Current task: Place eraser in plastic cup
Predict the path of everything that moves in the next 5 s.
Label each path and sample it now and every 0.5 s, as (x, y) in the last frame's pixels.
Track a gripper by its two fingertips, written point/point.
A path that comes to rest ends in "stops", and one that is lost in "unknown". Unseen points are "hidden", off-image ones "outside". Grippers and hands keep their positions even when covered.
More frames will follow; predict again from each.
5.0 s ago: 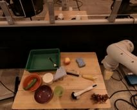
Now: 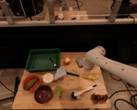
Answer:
robot's right gripper: (84, 77)/(80, 64) (83, 77)/(79, 64) (81, 76)/(78, 64) (81, 76)/(77, 64) (80, 77)/(76, 65) (80, 78)/(76, 66) (76, 78)/(74, 66) (72, 78)/(72, 66) (70, 78)/(71, 66) (71, 77)/(72, 68) (72, 78)/(73, 67)

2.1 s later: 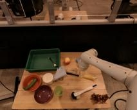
robot's right gripper: (80, 77)/(76, 65) (79, 78)/(76, 66) (75, 78)/(74, 66) (71, 78)/(71, 66) (70, 78)/(71, 66) (71, 77)/(72, 68) (72, 77)/(73, 68) (73, 73)/(73, 70) (73, 72)/(73, 71) (75, 70)/(75, 70) (76, 70)/(76, 69)

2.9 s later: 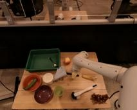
metal spatula with black handle: (63, 74) (63, 74) (63, 75) (63, 75) (63, 76) (63, 77) (63, 77) (63, 78) (63, 78) (63, 79) (61, 78)
robot's right gripper: (72, 78)/(73, 67) (73, 73)/(73, 69) (73, 72)/(73, 71) (75, 71)/(75, 70) (76, 70)/(76, 69) (77, 70)/(77, 69) (76, 70)/(76, 69) (73, 71)/(73, 70) (70, 73)/(70, 72) (68, 75)/(68, 74) (65, 76)/(65, 75)

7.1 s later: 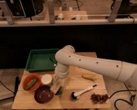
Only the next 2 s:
metal spatula with black handle: (57, 86) (57, 89) (57, 90) (57, 90) (58, 89)
robot's right gripper: (58, 84)/(57, 83) (58, 87)/(57, 86) (57, 89)/(56, 88) (57, 88)/(56, 87) (63, 89)/(54, 86)

